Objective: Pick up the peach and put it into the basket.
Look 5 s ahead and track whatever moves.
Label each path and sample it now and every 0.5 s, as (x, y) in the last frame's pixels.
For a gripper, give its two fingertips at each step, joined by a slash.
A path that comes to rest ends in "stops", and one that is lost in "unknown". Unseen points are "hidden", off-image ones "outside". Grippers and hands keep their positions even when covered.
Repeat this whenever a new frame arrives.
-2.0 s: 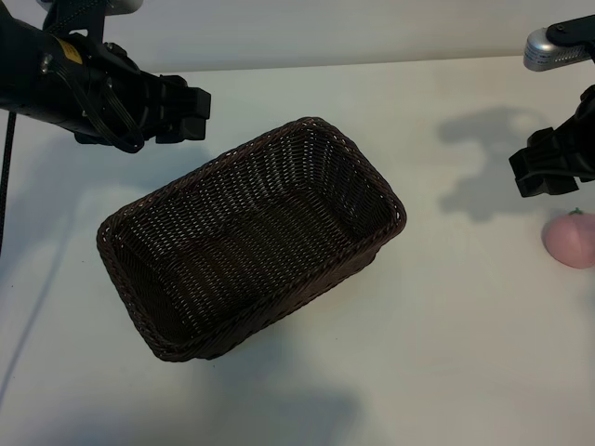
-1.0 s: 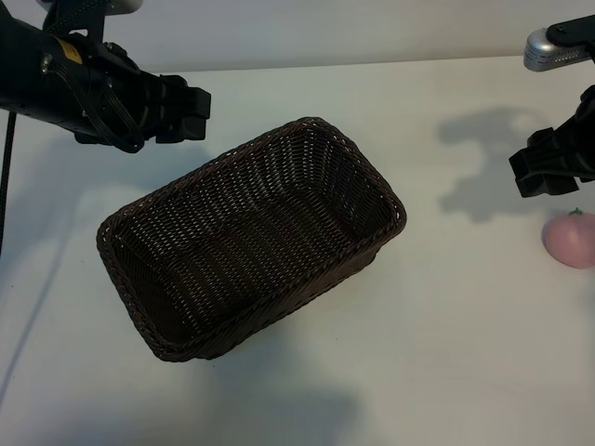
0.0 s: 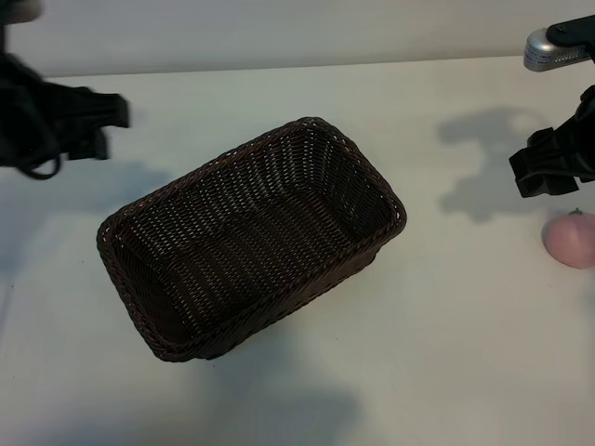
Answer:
dark brown wicker basket: (252, 240) (252, 240) (252, 240) (253, 240) (253, 240) (253, 240) (253, 240) (253, 240) (258, 237) (267, 233) (283, 232)
robot's left gripper: (48, 150)/(107, 144) (41, 241)/(96, 224) (86, 258)/(131, 232) (115, 277)/(158, 252) (132, 293)/(175, 269) (134, 298)/(176, 275) (127, 299)/(171, 277) (131, 303)/(173, 283) (146, 292)/(164, 283) (149, 288)/(166, 279) (168, 264)/(179, 257)

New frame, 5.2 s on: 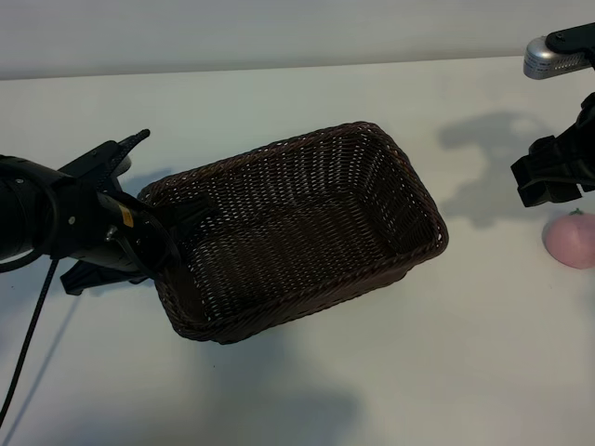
dark brown wicker basket: (291, 232) (287, 199) (260, 216) (277, 173) (314, 160) (334, 163) (337, 171) (339, 178) stops
robot's left gripper: (175, 261)/(186, 255) (173, 235)/(184, 228) (138, 229)/(149, 224) (148, 166)/(160, 162) (201, 149)/(212, 146) (228, 166)/(238, 164) (234, 176)/(244, 173) (216, 179)/(260, 168) (185, 135)/(235, 126) (64, 110)/(116, 100) outside

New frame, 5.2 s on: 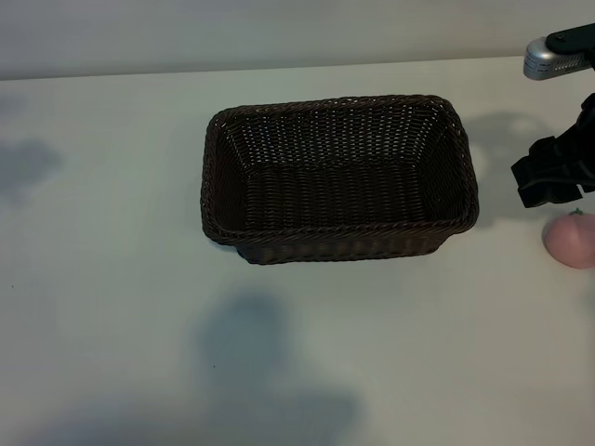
robot's right gripper: (528, 198)/(578, 187) (528, 198)/(578, 187) (527, 198)/(577, 187) (527, 198)/(577, 187) (527, 198)/(577, 187) (525, 187)/(575, 178) (543, 178)/outside (563, 192)/outside (568, 214)/outside (556, 232)/outside (572, 248)/(580, 248)

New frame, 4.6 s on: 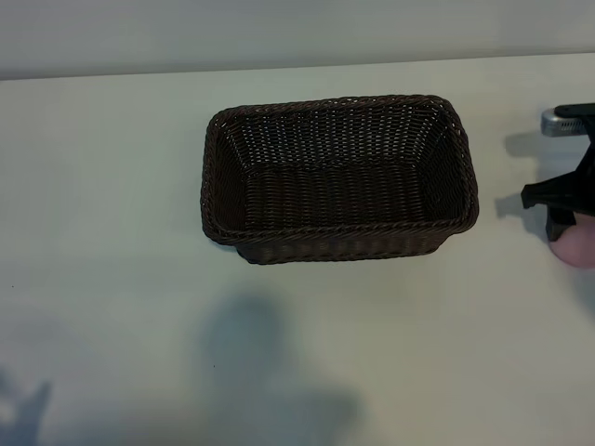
pink peach: (577, 240) (583, 243) (582, 211) (579, 158) (480, 154) (396, 149) (378, 178) (374, 197) (368, 205) stops
robot's right gripper: (554, 239)/outside (574, 248)/(578, 248) (591, 202)/(593, 202) outside (485, 144)/(488, 143) (390, 133)/(393, 132) (375, 169)/(378, 168) (372, 190)/(380, 187) (352, 196)/(399, 180) (377, 139)/(424, 124) (535, 81)/(588, 78)

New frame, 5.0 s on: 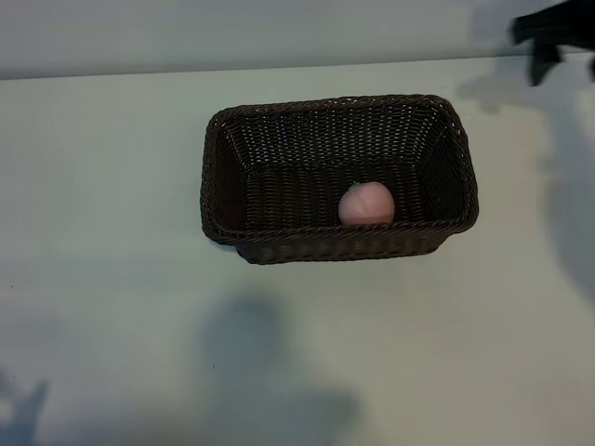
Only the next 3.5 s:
robot's right gripper: (535, 81)/(588, 78) outside outside outside outside outside outside outside

